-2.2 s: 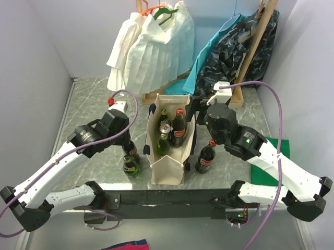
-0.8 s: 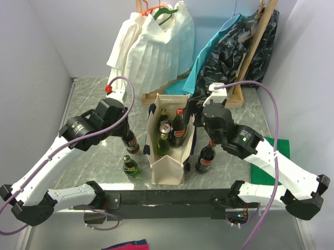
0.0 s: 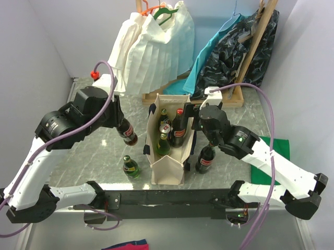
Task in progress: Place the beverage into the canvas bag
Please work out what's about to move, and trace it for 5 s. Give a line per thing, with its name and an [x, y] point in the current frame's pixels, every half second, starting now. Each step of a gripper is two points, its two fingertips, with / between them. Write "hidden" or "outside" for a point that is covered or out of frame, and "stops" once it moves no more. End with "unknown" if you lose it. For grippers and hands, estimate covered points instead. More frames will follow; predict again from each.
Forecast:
Coca-Cola glass bottle: [124, 129] [121, 124] [120, 122] [128, 120] [138, 116] [150, 120] [161, 125] [172, 129] [178, 134] [179, 138] [178, 141]
robot's left gripper: [116, 114]/[123, 115] [110, 103]/[117, 105] [109, 97]/[116, 99] [118, 93]/[124, 96] [132, 87]/[137, 90] [147, 92]/[153, 95] [164, 102]/[168, 106] [175, 108]/[179, 112] [181, 113]/[186, 117] [181, 120]/[186, 123] [183, 122]/[187, 126]
robot's right gripper: [182, 115]/[202, 114] [181, 123]/[201, 123] [183, 128]/[199, 128] [186, 131]/[198, 131] [185, 137]/[195, 136] [188, 140]/[192, 140] [191, 140]/[191, 140] [193, 141]/[193, 141] stops

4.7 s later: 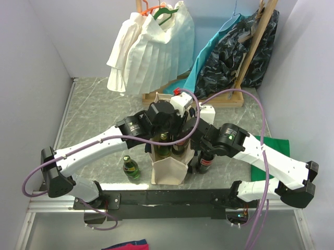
robot's left gripper: [182, 121]/[187, 124] [182, 126]/[186, 129] [180, 128]/[185, 131] [179, 128]/[184, 132] [178, 129]/[183, 132] [178, 125]/[186, 130] [178, 124]/[187, 130] [177, 121]/[186, 127] [175, 121]/[185, 127] [169, 117]/[180, 124] [158, 114]/[173, 122]
robot's right gripper: [194, 141]/[194, 141] [194, 141]/[194, 141] [194, 141]/[194, 141] [194, 141]/[194, 141] [194, 141]/[194, 141] [194, 141]/[194, 141] [194, 141]/[194, 141] [193, 141]/[195, 140] [192, 140]/[195, 140] [190, 137]/[195, 137] [189, 135]/[197, 135]

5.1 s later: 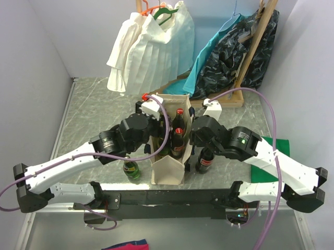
robot's left gripper: [154, 113]/[171, 121] [135, 112]/[156, 120] [129, 116]/[150, 122] [128, 118]/[149, 124] [129, 119]/[150, 126] [129, 119]/[150, 126] [132, 118]/[152, 125] [132, 117]/[152, 123] stops
robot's right gripper: [190, 135]/[198, 135] [193, 131]/[204, 131] [197, 128]/[215, 128] [206, 125]/[228, 126] [204, 138]/[225, 137] [202, 144]/[223, 143] [204, 145]/[218, 144] [205, 146]/[216, 145] [207, 145]/[215, 145] stops

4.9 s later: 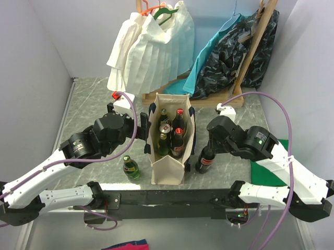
Coca-Cola glass bottle: [207, 157] [207, 157] [208, 156] [209, 151] [210, 145] [210, 139] [213, 132] [214, 128] [214, 123] stops
robot's left gripper: [130, 116]/[150, 122] [132, 116]/[152, 123] [133, 116]/[154, 123] [133, 116]/[153, 122] [131, 115]/[151, 122] [130, 115]/[150, 122] [129, 120]/[149, 126] [131, 123]/[150, 130] [132, 124]/[151, 132] [132, 125]/[151, 132] [136, 131]/[151, 138]
robot's right gripper: [209, 144]/[216, 144] [210, 144]/[217, 144] [212, 145]/[219, 144] [213, 140]/[220, 139] [216, 133]/[223, 132] [215, 125]/[223, 124] [220, 117]/[228, 115] [221, 112]/[229, 111] [224, 104]/[232, 103] [227, 100]/[235, 99] [226, 98]/[233, 97]

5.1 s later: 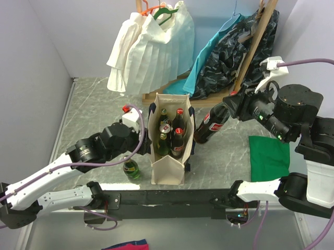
Coca-Cola glass bottle: [214, 120] [211, 117] [208, 115] [199, 118] [188, 123] [184, 131] [182, 135] [178, 137] [169, 141] [169, 142] [175, 146]
robot's left gripper: [138, 136]/[151, 141] [147, 141]/[147, 141] stops
robot's right gripper: [225, 97]/[233, 95] [222, 93]/[229, 92] [219, 90]/[227, 88] [207, 90]/[214, 87] [196, 95]/[202, 92] [187, 105]/[193, 102] [179, 112]/[186, 108] [177, 117]/[184, 112] [162, 126]/[168, 120] [164, 128]/[170, 123] [172, 134]/[179, 130]

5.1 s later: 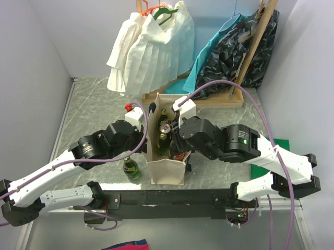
robot's right gripper: [173, 137]/[180, 133] [176, 139]/[182, 135] [176, 143]/[182, 140] [176, 146]/[182, 143] [176, 149]/[182, 146] [174, 149]/[180, 146] [174, 149]/[180, 145] [174, 148]/[180, 145] [170, 147]/[182, 141] [168, 145]/[183, 138] [172, 136]/[188, 130]

